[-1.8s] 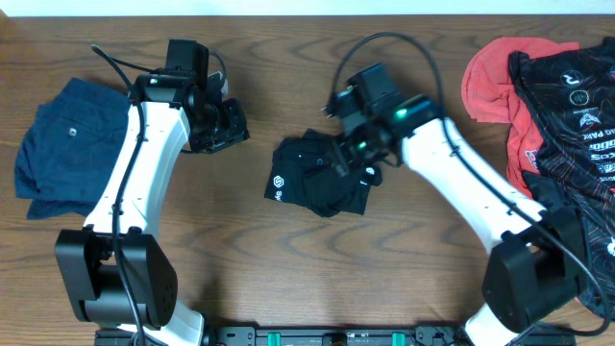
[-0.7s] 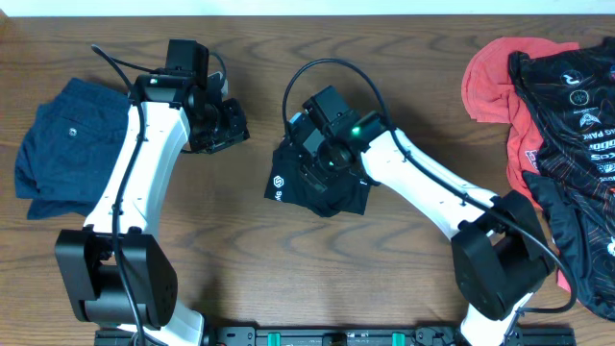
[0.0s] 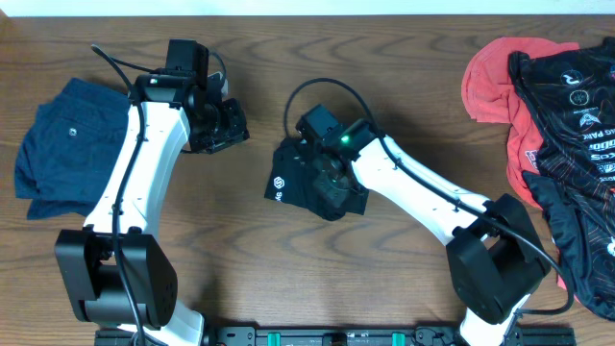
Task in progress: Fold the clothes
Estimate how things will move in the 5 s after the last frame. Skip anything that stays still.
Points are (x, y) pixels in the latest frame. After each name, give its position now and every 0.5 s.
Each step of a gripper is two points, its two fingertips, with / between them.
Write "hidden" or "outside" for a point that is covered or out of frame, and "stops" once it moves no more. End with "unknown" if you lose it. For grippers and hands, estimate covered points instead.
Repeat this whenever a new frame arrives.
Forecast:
robot's left gripper: (235, 140)/(248, 135) (236, 139)/(249, 135) (273, 122)/(291, 124) (282, 153)/(299, 154) (263, 195)/(280, 194) (245, 165)/(268, 162) (285, 151)/(309, 157) (280, 161)/(303, 167) (263, 156)/(294, 158) (269, 138)/(301, 142) (291, 154)/(317, 157)
robot's right gripper: (344, 186)/(344, 186) (381, 183)/(383, 183) (347, 176)/(352, 175) (352, 202)/(360, 200) (376, 151)/(382, 150) (374, 168)/(384, 166) (350, 204)/(359, 202) (354, 164)/(364, 161) (358, 160)/(377, 155) (377, 152)/(402, 146) (377, 154)/(403, 148)

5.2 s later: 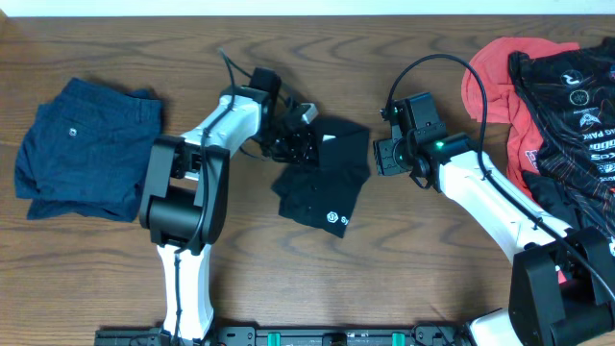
black shirt with white logo: (324, 175) (249, 140) (175, 105) (111, 95) (94, 115) (89, 120) (84, 123) (79, 126) stops
robot's left gripper: (311, 162)/(320, 163) (276, 128)/(278, 128) (159, 81)/(161, 80) (77, 100)/(79, 99) (49, 134)/(64, 122) (58, 142)/(75, 117) (72, 148)/(85, 128) (93, 147)/(94, 146) (67, 168)/(69, 165) (69, 181)/(83, 161) (52, 124)/(80, 94)

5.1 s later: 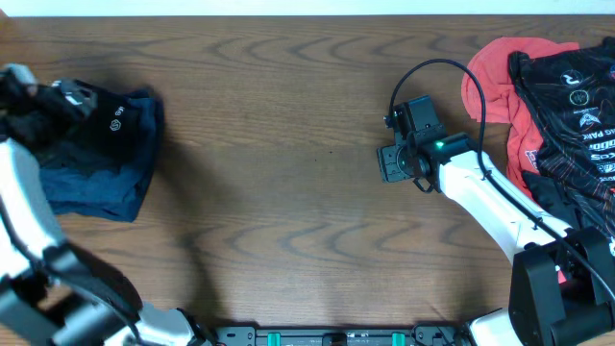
robot's left gripper: (71, 122)/(98, 95) (116, 133)/(135, 107) (132, 72)/(170, 62) (209, 127)/(256, 132) (172, 142)/(227, 146) (152, 189)/(213, 193) stops
robot's right gripper: (384, 163)/(412, 157) (384, 163)/(412, 158) (382, 159)/(411, 153) (380, 138)/(423, 134) (428, 129)/(478, 134) (445, 167)/(498, 177) (445, 180)/(498, 190) (448, 171)/(501, 182) (470, 173)/(523, 181) (461, 185)/(515, 189) (450, 192)/(502, 191)

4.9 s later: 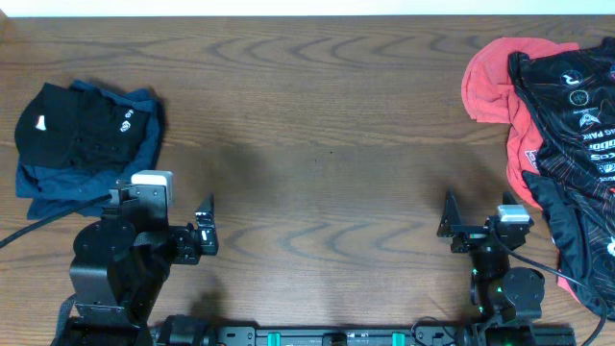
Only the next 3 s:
robot's left gripper: (152, 191)/(213, 195) (152, 191)/(213, 195) (149, 195)/(210, 198) (156, 219)/(210, 216) (158, 199)/(210, 195) stops

